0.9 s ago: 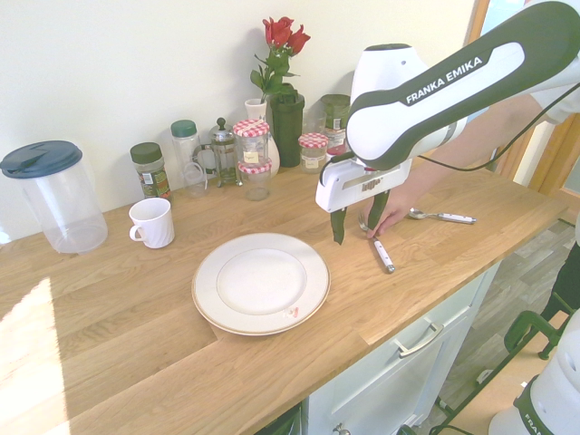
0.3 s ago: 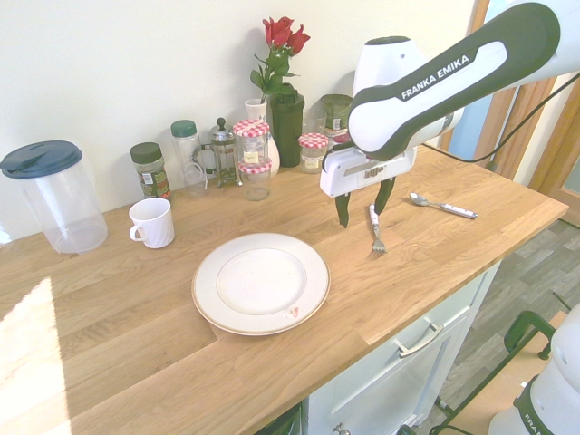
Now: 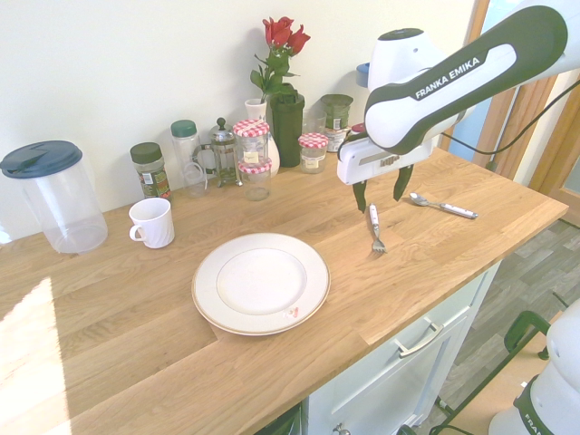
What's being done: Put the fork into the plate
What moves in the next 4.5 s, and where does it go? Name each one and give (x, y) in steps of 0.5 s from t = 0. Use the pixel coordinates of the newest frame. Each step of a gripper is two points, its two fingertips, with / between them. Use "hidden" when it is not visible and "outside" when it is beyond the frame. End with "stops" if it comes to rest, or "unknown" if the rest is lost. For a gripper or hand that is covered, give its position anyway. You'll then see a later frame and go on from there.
fork with white handle: (375, 228) (375, 228) (375, 228) (376, 228) (381, 228) (386, 227) (370, 211) (325, 208) (271, 263) (279, 289)
gripper: (393, 197)/(361, 208) (411, 210)/(379, 218) (406, 222)/(372, 226) (404, 223)/(370, 225) (396, 222)/(377, 223) (391, 222)/(383, 223) (376, 205)/(373, 205) (324, 201)/(321, 201) (271, 247)/(268, 248) (278, 275)/(274, 277)

